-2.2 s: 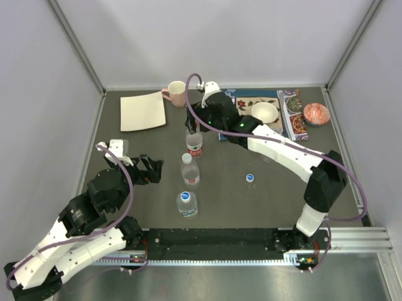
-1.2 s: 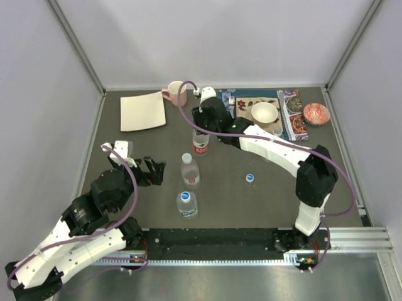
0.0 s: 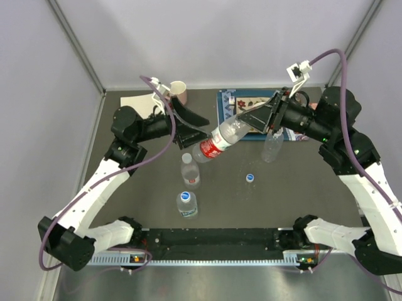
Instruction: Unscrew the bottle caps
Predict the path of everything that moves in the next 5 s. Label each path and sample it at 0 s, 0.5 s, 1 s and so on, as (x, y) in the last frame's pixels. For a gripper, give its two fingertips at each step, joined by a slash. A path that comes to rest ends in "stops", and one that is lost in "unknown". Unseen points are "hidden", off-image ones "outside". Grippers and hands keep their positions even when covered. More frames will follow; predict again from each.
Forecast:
clear bottle with red label: (223, 138) (219, 141) (218, 144) (224, 139) (224, 138) (224, 137) (219, 145) (220, 172) (219, 183) (221, 170) (222, 150)
red bottle cap: hidden hidden (245, 114) (244, 111) (241, 110) (241, 109) (236, 115) (245, 145) (250, 163) (249, 145) (245, 120)
robot's left gripper: (210, 122)/(212, 135) (221, 139)/(221, 158) (223, 146)/(224, 159) (219, 139)/(229, 152) (215, 138)/(228, 149) (215, 138)/(228, 149) (218, 144)/(227, 156) (228, 176)/(223, 190) (225, 191)/(215, 202) (227, 178)/(221, 190) (227, 152)/(229, 165)
robot's right gripper: (238, 115)/(243, 112) (231, 118)/(234, 115) (231, 119)/(237, 114) (245, 103)/(260, 102) (238, 104)/(252, 105) (240, 104)/(243, 104) (235, 111)/(238, 110) (242, 145)/(241, 138) (249, 166)/(245, 158) (247, 166)/(240, 146) (249, 126)/(255, 104)

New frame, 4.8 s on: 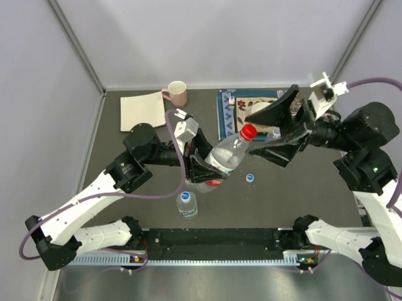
clear bottle with red label: (222, 161) (224, 141) (223, 137) (224, 139) (219, 146) (216, 167) (215, 178) (207, 174) (190, 169) (185, 168) (184, 168)
red bottle cap: (248, 132) (242, 109) hidden (239, 110) (235, 117) (244, 145) (252, 162) (264, 138) hidden hidden hidden
robot's left gripper: (229, 163)/(228, 175) (225, 142)/(232, 153) (221, 138)/(230, 147) (221, 139)/(230, 148) (219, 142)/(229, 155) (221, 170)/(217, 184) (219, 184)/(211, 196) (216, 174)/(211, 189) (193, 166)/(194, 183) (191, 167)/(194, 182) (189, 166)/(192, 181)
robot's right gripper: (247, 147)/(246, 118) (250, 104)/(265, 100) (235, 104)/(252, 103) (237, 101)/(243, 101) (229, 110)/(233, 107) (238, 149)/(237, 140) (248, 173)/(243, 162) (268, 133)/(271, 125) (247, 162)/(252, 160) (234, 171)/(240, 169) (231, 175)/(236, 174)

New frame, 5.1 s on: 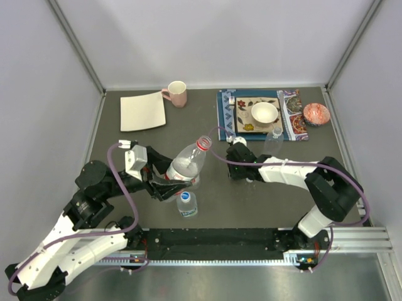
clear bottle with red label: (184, 167) (184, 167) (188, 167) (205, 159) (207, 157) (210, 157) (220, 145) (232, 132) (239, 144) stops
robot's left gripper: (189, 166)/(192, 181) (189, 166)/(192, 182) (191, 166)/(195, 181) (205, 162)/(209, 176) (209, 158)/(213, 172) (210, 157)/(215, 173) (192, 142)/(204, 164) (161, 150)/(176, 173) (162, 158)/(177, 178) (164, 158)/(179, 178) (167, 158)/(182, 178)
robot's right gripper: (231, 175)/(236, 174) (225, 175)/(237, 173) (221, 110)/(241, 109) (233, 119)/(246, 110) (218, 135)/(226, 126) (222, 135)/(225, 132) (237, 114)/(243, 111) (232, 118)/(240, 116) (237, 124)/(243, 123) (237, 123)/(244, 122) (236, 127)/(248, 125)

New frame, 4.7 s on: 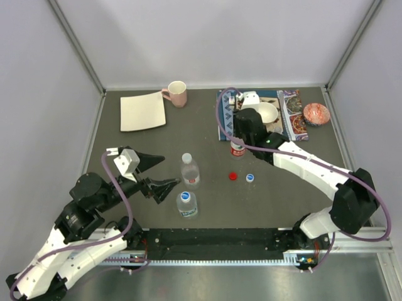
clear bottle with pale label: (190, 172) (190, 172) (190, 172) (190, 172) (190, 172) (190, 172) (190, 172) (190, 172) (190, 172) (191, 168) (197, 148)
robot's left gripper: (165, 158)/(181, 178) (167, 158)/(182, 178) (169, 159)/(183, 179) (169, 159)/(183, 179) (169, 160)/(183, 180) (169, 160)/(184, 180) (165, 156)/(182, 174) (129, 157)/(153, 156) (122, 163)/(145, 160) (124, 165)/(147, 162) (134, 132)/(159, 132)
robot's right gripper: (238, 124)/(245, 123) (236, 128)/(248, 127) (236, 129)/(249, 127) (236, 130)/(251, 128) (237, 130)/(251, 128) (235, 130)/(252, 128) (226, 107)/(247, 102) (183, 153)/(199, 140) (178, 163)/(193, 151) (185, 159)/(191, 154) (205, 117)/(213, 113)

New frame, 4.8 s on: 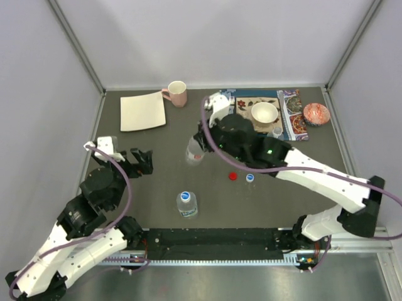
clear bottle with pale label: (196, 149) (199, 148) (203, 147) (203, 146) (201, 144) (199, 138) (200, 139) (200, 140) (210, 169) (208, 181) (207, 177)
white bottle cap: hidden hidden (234, 117) (231, 116) (225, 113) (218, 107) hidden hidden (220, 134) (234, 153) (237, 151)
robot's left gripper: (126, 151)/(151, 149) (183, 99)/(200, 112) (206, 129)/(210, 148) (208, 139)/(211, 157) (207, 142)/(211, 154) (199, 136)/(208, 147) (200, 137)/(210, 148) (200, 139)/(210, 150) (221, 174)/(216, 187) (216, 185)/(208, 198) (217, 179)/(212, 192)
robot's right gripper: (196, 135)/(204, 131) (227, 107)/(234, 105) (225, 123)/(228, 120) (218, 122)/(221, 118) (218, 117)/(227, 110) (227, 99)/(239, 97) (214, 105)/(223, 104) (213, 107)/(217, 106) (217, 143)/(215, 135) (232, 165)/(227, 155) (236, 167)/(229, 150)

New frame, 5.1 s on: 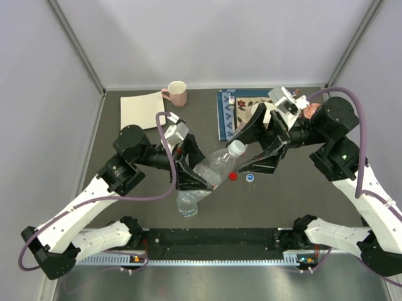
clear bottle with pale label: (207, 175) (205, 161) (203, 147) (201, 135) (201, 137) (202, 151) (207, 175) (209, 179) (206, 174) (189, 157) (175, 150)
white bottle cap: (236, 148) (229, 133) (222, 118) (217, 105) (216, 107) (221, 123) (236, 152) (248, 166) (258, 154) hidden hidden
robot's left gripper: (218, 174)/(213, 187) (216, 152)/(221, 165) (202, 133)/(214, 144) (197, 131)/(211, 140) (197, 132)/(210, 141) (203, 141)/(212, 153) (218, 177)/(215, 193) (218, 188)/(210, 202) (218, 176)/(214, 191) (183, 147)/(191, 160) (172, 147)/(182, 157)
robot's right gripper: (235, 167)/(227, 145) (231, 124)/(237, 106) (218, 105)/(234, 103) (213, 99)/(227, 99) (212, 100)/(218, 100) (215, 115)/(218, 111) (232, 161)/(229, 152) (244, 182)/(238, 172) (255, 168)/(251, 156) (249, 158)/(255, 157) (235, 175)/(240, 174)

